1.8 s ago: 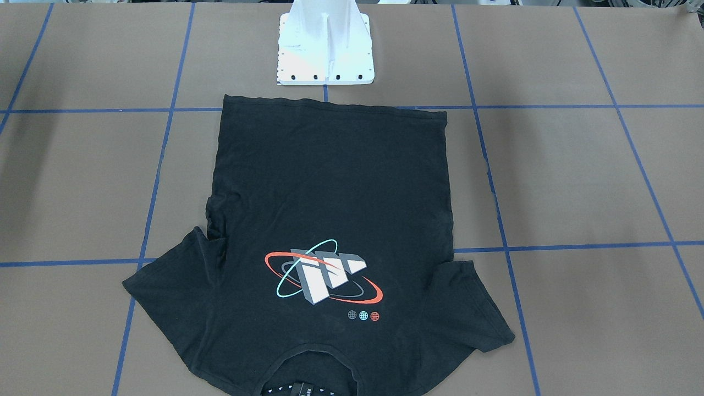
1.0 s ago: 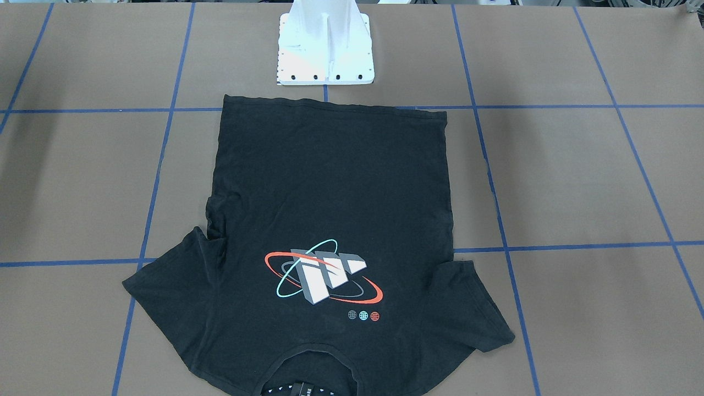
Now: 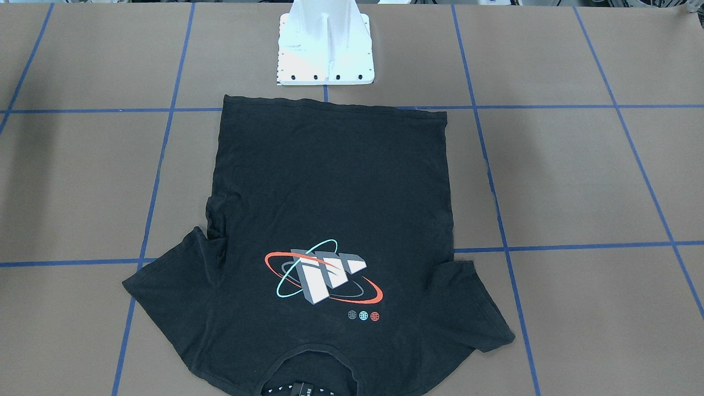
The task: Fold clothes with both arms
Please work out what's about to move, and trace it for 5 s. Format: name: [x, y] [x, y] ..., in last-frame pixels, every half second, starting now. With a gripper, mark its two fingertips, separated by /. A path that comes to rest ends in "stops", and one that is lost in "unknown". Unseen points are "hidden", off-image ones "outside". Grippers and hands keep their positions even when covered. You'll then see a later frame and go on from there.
robot's left gripper: outside outside/[667, 199] [689, 241]/[640, 224] [687, 250]/[638, 236] [691, 255]/[641, 242] stops
robot's right gripper: outside outside outside [66, 267]/[14, 291] [122, 277]/[74, 301] [148, 283]/[107, 303] [149, 282]/[112, 299] [148, 283]/[116, 297] [150, 280]/[120, 294] [149, 280]/[119, 292] [144, 282]/[127, 289]

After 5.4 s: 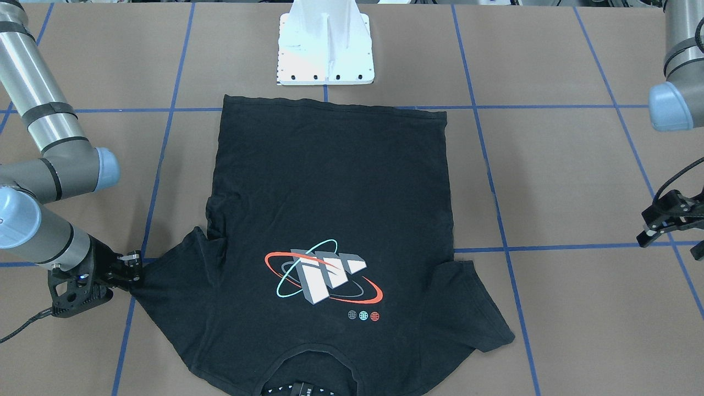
robot's left gripper: [691, 256]/[641, 244] [691, 257]/[641, 245] [691, 257]/[641, 245] [691, 257]/[641, 244] [693, 256]/[642, 243] [693, 256]/[642, 243] [693, 256]/[642, 244] [694, 256]/[643, 244] [693, 256]/[643, 244] [648, 260]/[603, 251] [566, 292]/[528, 288]
robot's right gripper: [141, 283]/[130, 287] [138, 284]/[137, 285] [150, 287]/[149, 288] [204, 284]/[203, 284] [260, 292]/[259, 292] [273, 308]/[273, 309] [282, 310]/[281, 311] [286, 310]/[285, 310] [301, 308]/[273, 315] [309, 306]/[260, 315] [302, 298]/[251, 306]

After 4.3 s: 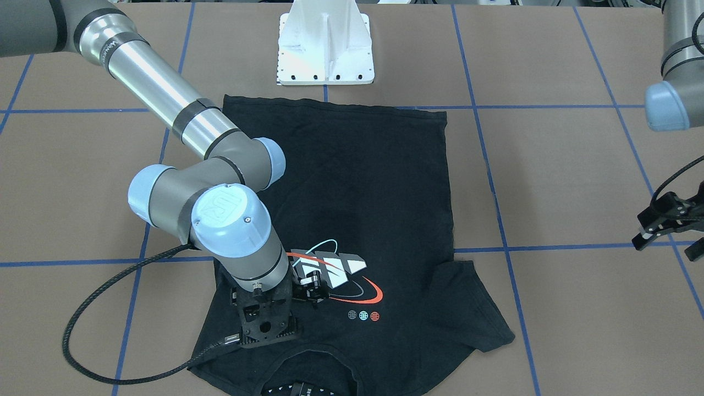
robot's left gripper: [685, 257]/[636, 247] [597, 273]/[556, 267] [551, 313]/[512, 310] [546, 334]/[509, 333] [531, 339]/[498, 338] [527, 339]/[496, 339] [523, 338]/[497, 338] [521, 337]/[496, 337] [518, 337]/[495, 337] [514, 337]/[497, 337] [508, 337]/[500, 337]
robot's right gripper: [312, 305]/[268, 315] [303, 301]/[252, 310] stops

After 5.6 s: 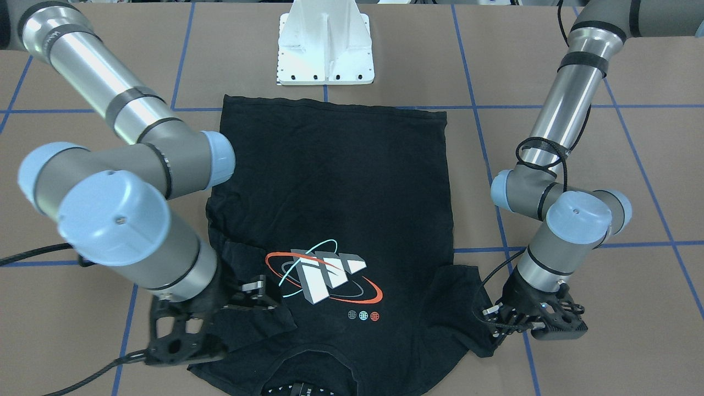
robot's left gripper: [493, 342]/[492, 342] [469, 332]/[468, 332] [414, 311]/[413, 311] [385, 297]/[384, 297] [379, 314]/[378, 315] [364, 316]/[363, 316] [354, 309]/[353, 309] [369, 307]/[340, 309] [383, 286]/[347, 285] [444, 239]/[411, 235] [476, 202]/[446, 198]
robot's right gripper: [268, 310]/[215, 318] [187, 307]/[136, 314] [142, 305]/[92, 312] [133, 306]/[83, 313] [125, 310]/[74, 315] [124, 310]/[73, 315] [124, 309]/[74, 315] [126, 309]/[75, 315] [132, 290]/[84, 297] [131, 244]/[87, 254] [155, 184]/[116, 191]

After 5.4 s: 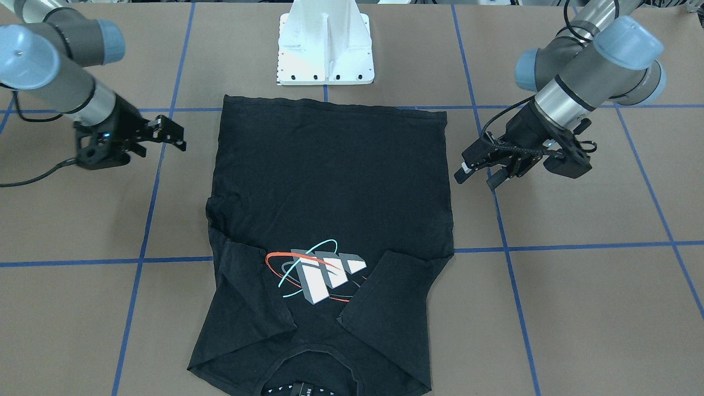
robot's right gripper: [185, 148]/[148, 154] [230, 113]/[195, 119] [235, 99]/[202, 104] [236, 92]/[206, 97] [240, 92]/[214, 96] [240, 94]/[219, 97] [238, 95]/[219, 98] [235, 96]/[218, 98] [234, 97]/[219, 99] [231, 97]/[221, 98] [226, 98]/[226, 98]

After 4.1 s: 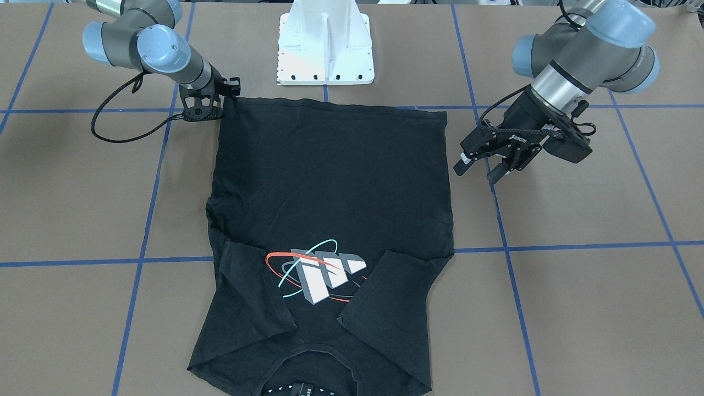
robot's left gripper: [488, 182]/[457, 174] [488, 182]/[457, 174] [487, 182]/[457, 174] [477, 159]/[448, 151] [469, 136]/[441, 131] [463, 121]/[435, 116] [452, 116]/[428, 112] [448, 115]/[425, 111] stops
robot's right gripper: [234, 97]/[219, 99] [229, 98]/[224, 98] [226, 99]/[225, 99] [225, 99]/[225, 99] [227, 92]/[227, 92] [226, 88]/[225, 88] [221, 88]/[221, 88] stops

